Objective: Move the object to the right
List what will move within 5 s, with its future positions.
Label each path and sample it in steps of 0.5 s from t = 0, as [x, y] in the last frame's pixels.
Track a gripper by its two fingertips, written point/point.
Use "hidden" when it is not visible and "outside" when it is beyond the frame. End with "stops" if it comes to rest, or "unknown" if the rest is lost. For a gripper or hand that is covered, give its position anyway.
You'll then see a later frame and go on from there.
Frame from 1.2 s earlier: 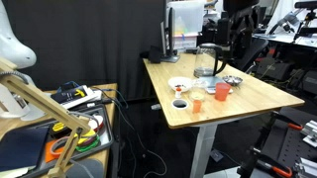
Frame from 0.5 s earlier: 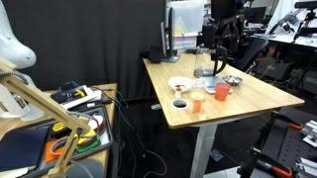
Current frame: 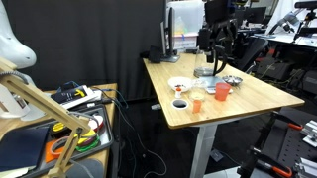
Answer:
gripper: [227, 54]/[211, 62] [216, 54]/[199, 61] [187, 58]/[169, 62] [183, 62]/[165, 65] [184, 66]/[167, 69] [184, 75]/[167, 76] [185, 81]/[170, 82] [185, 85]/[170, 86] [185, 88]/[170, 89] [185, 90]/[170, 91] [183, 93]/[174, 93]

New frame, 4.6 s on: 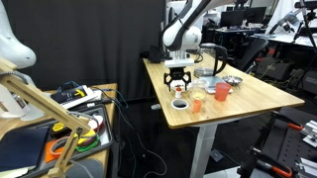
small white bottle with orange cap: [178, 92] [178, 92] [181, 81] [184, 68] [206, 73] [234, 82] [244, 92] [244, 102] [243, 104] [240, 103] [237, 103]
gripper: [186, 90]/[171, 91] [182, 93]/[175, 94] [177, 87]/[171, 87] [182, 70]/[176, 69] [210, 64]/[203, 63] [239, 81]/[232, 80] [256, 93]/[249, 92] [251, 107]/[246, 105] [244, 105]/[239, 104] [242, 105]/[238, 103] [241, 104]/[235, 101]

